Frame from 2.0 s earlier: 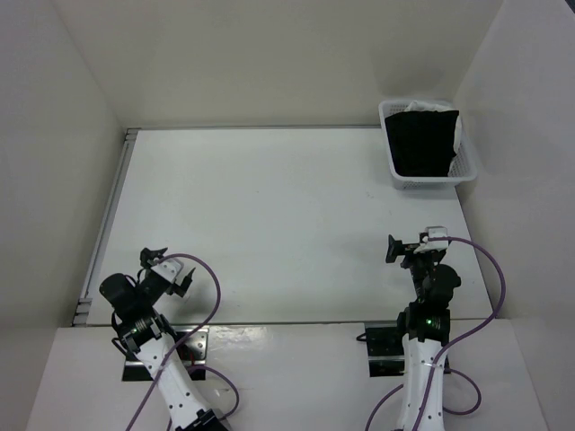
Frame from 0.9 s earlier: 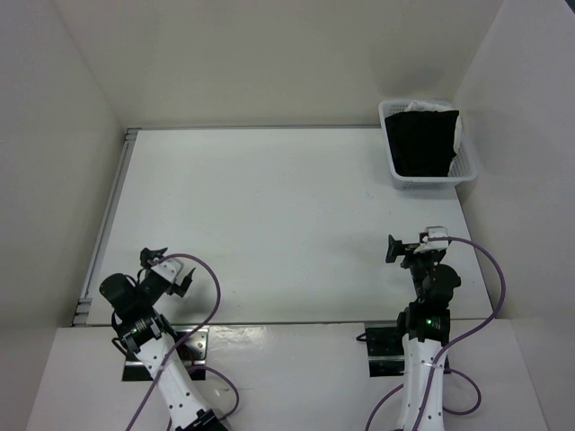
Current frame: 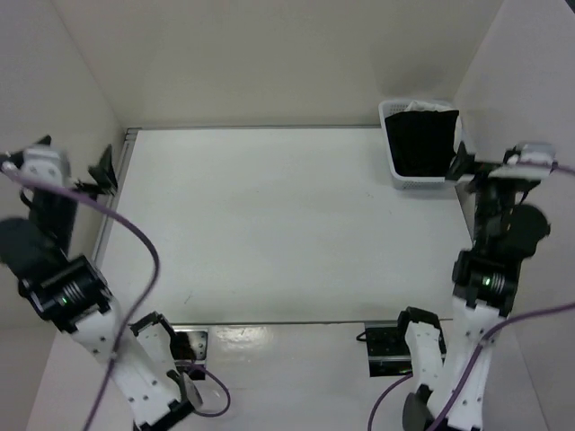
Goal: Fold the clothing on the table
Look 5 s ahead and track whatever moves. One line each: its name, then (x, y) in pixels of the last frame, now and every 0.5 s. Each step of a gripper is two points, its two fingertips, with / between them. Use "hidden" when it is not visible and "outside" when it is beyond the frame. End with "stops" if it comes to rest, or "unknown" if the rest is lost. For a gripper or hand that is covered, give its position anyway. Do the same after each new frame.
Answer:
black skirt: (420, 143) (420, 143) (420, 143) (420, 143) (420, 143) (420, 143) (420, 143) (418, 142) (361, 137) (291, 161) (242, 204)
robot's left gripper: (55, 134)/(109, 142) (138, 173)/(168, 168) (179, 174)/(207, 179) (174, 175)/(202, 180) (156, 166)/(189, 172) (161, 176)/(192, 182) (162, 181)/(192, 186) (162, 181)/(192, 186) (163, 180)/(193, 186) (163, 179)/(193, 185) (191, 190)/(215, 198)
robot's right gripper: (464, 140)/(513, 144) (434, 141)/(467, 147) (413, 160)/(440, 164) (418, 168)/(422, 169) (429, 136)/(431, 136) (417, 139)/(440, 140) (404, 144)/(424, 144) (410, 142)/(410, 142) (412, 124)/(412, 124) (345, 99)/(366, 92) (349, 152)/(371, 148)

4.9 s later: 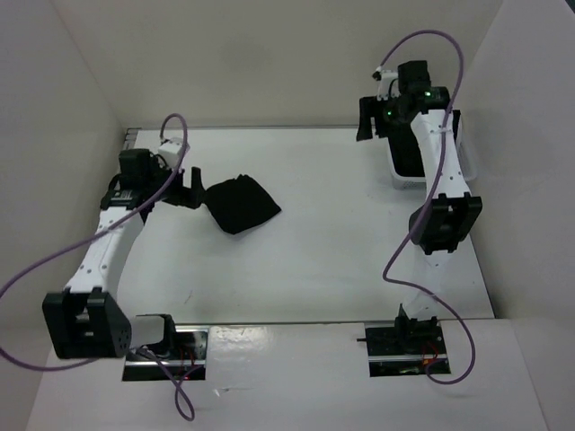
black skirt: (242, 204) (242, 204) (242, 204) (242, 204) (242, 204) (243, 205) (243, 205) (244, 205) (238, 189) (226, 167) (247, 212)
robot's left gripper: (183, 187)/(208, 195) (212, 192)/(221, 196) (204, 197)/(212, 201) (208, 198)/(215, 202) (198, 199)/(212, 207) (205, 210)/(216, 217) (201, 207)/(211, 213) (207, 209)/(215, 214) (216, 208)/(216, 208) (217, 110)/(217, 110) (227, 180)/(238, 191)
robot's right gripper: (356, 138)/(377, 135) (347, 172)/(370, 163) (348, 178)/(371, 169) (350, 178)/(373, 168) (351, 178)/(375, 168) (353, 177)/(377, 168) (353, 179)/(378, 169) (354, 179)/(379, 169) (356, 182)/(380, 172) (361, 183)/(386, 173) (360, 185)/(388, 174)

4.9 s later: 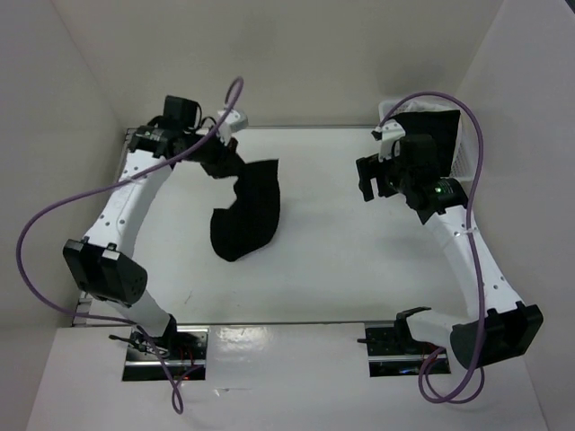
black skirt: (246, 209) (249, 219) (251, 230) (252, 234) (252, 234) (251, 234) (253, 225) (269, 213) (284, 209) stops
robot's left gripper: (237, 168)/(241, 172) (174, 168)/(198, 177) (205, 214)/(219, 219) (223, 228)/(237, 233) (217, 218)/(232, 223) (215, 221)/(230, 225) (203, 220)/(220, 224) (188, 225)/(206, 228) (198, 202)/(214, 206) (243, 163)/(253, 167) (276, 177)/(284, 181)
robot's right gripper: (360, 185)/(388, 174) (335, 198)/(360, 184) (300, 209)/(320, 194) (290, 213)/(310, 198) (288, 216)/(309, 202) (282, 222)/(303, 207) (289, 219)/(310, 203) (339, 204)/(364, 194) (325, 194)/(351, 181) (335, 195)/(361, 185) (336, 194)/(363, 184)

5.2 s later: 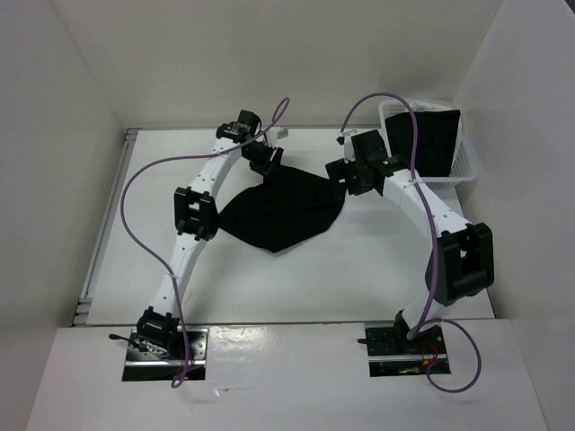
black skirt: (283, 208) (280, 204) (280, 204) (278, 206) (273, 211) (266, 213) (267, 216) (267, 217) (267, 218) (262, 198) (263, 168)
robot's left gripper: (272, 178)/(281, 182) (263, 163)/(274, 168) (262, 159)/(274, 163) (267, 164)/(270, 165) (256, 175)/(256, 175) (243, 171)/(243, 171) (242, 185)/(242, 185) (242, 184)/(242, 184) (241, 188)/(241, 188) (232, 162)/(232, 162) (210, 143)/(210, 143)
robot's right gripper: (337, 194)/(364, 185) (337, 197)/(364, 187) (336, 199)/(363, 189) (336, 197)/(363, 187) (332, 199)/(357, 193) (324, 178)/(345, 177) (306, 177)/(324, 175) (301, 174)/(314, 171) (307, 176)/(310, 176) (309, 162)/(309, 162) (319, 132)/(319, 132)

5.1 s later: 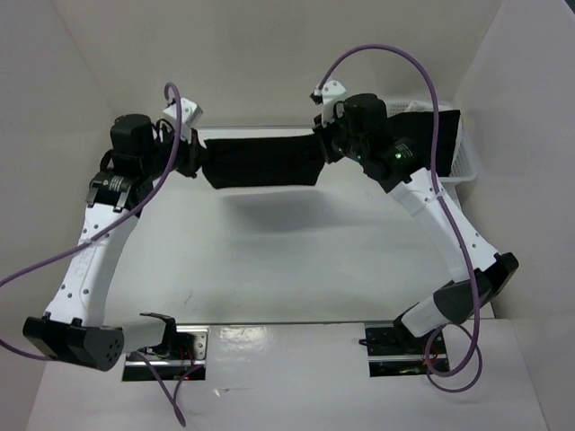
black skirt: (263, 162) (266, 227) (269, 247) (272, 236) (273, 223) stops
robot's left gripper: (211, 152)/(211, 152) (202, 188)/(202, 188) (223, 206)/(223, 206) (233, 183)/(233, 183) (215, 159)/(229, 165) (214, 184)/(229, 193) (137, 182)/(169, 184) (130, 210)/(161, 206) stops
robot's right gripper: (318, 141)/(318, 141) (341, 174)/(341, 174) (321, 206)/(321, 206) (318, 175)/(318, 175) (326, 162)/(335, 157) (319, 175)/(339, 160) (274, 210)/(296, 193) (250, 222)/(275, 209) (259, 228)/(284, 218) (263, 228)/(289, 220) (259, 224)/(285, 218)

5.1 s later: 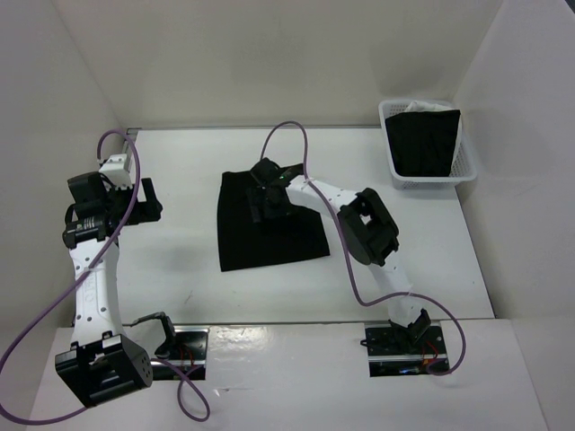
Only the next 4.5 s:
black skirt: (270, 218) (269, 215) (268, 211) (273, 201) (277, 193) (282, 194) (287, 198) stops
robot's left gripper: (129, 209)/(160, 206) (129, 209)/(160, 206) (129, 211)/(161, 207) (129, 211)/(161, 207) (129, 211)/(160, 207) (130, 211)/(162, 208) (174, 221)/(196, 220) (213, 236)/(226, 238) (228, 230)/(238, 231) (236, 234)/(246, 236)
robot's right gripper: (259, 223)/(285, 217) (259, 220)/(286, 216) (257, 213)/(284, 211) (262, 204)/(288, 204) (270, 193)/(296, 194) (277, 201)/(303, 199) (320, 166)/(350, 162) (337, 214)/(360, 210) stops

